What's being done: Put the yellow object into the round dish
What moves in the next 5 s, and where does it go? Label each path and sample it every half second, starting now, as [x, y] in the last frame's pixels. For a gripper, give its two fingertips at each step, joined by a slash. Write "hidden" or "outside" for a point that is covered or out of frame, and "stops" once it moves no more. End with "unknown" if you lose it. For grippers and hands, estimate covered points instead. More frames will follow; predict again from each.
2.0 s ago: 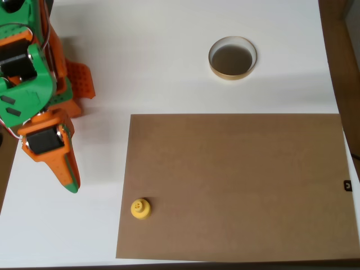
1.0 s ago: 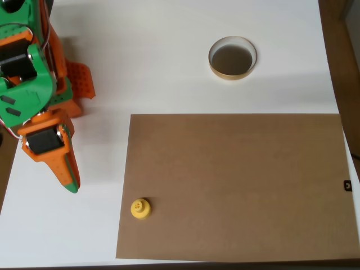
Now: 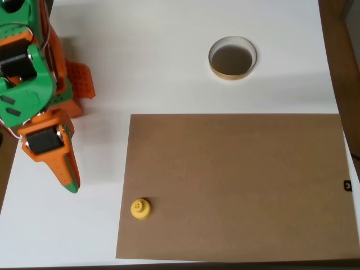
orange and green gripper: [75, 192]/[79, 187] [75, 192]/[79, 187] [75, 192]/[79, 187] [75, 192]/[79, 187] [75, 192]/[79, 187] [76, 192]/[79, 187] [70, 195]/[74, 188] [55, 202]/[62, 190] [59, 208]/[63, 192] [93, 213]/[85, 195] [126, 218]/[108, 198]

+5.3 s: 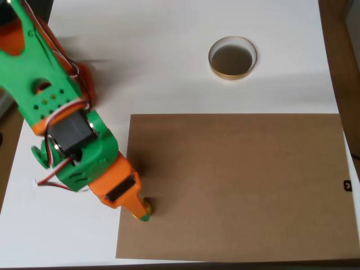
small yellow cylindrical peg: [141, 209] hidden hidden hidden [159, 182] [176, 125] [186, 78] [202, 54] [223, 46] [229, 44] [231, 50]
orange and green gripper: [146, 221]/[121, 199] [152, 228]/[126, 202] [156, 226]/[130, 201] [150, 217]/[134, 204] [166, 194]/[146, 185] [189, 126]/[166, 127] [197, 76]/[177, 84] [212, 51]/[193, 62] [233, 44]/[214, 54] [238, 42]/[220, 52] [233, 51]/[212, 63]

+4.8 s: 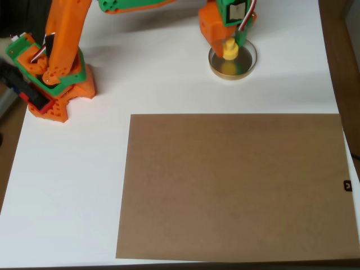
orange and green gripper: [239, 47]/[220, 57] [224, 56]/[198, 70] [209, 65]/[176, 83] [183, 100]/[145, 114] [145, 164]/[117, 156] [107, 191]/[101, 178] [98, 195]/[95, 181] [88, 198]/[89, 184] [79, 199]/[82, 187] [84, 190]/[85, 184] [84, 190]/[85, 184]

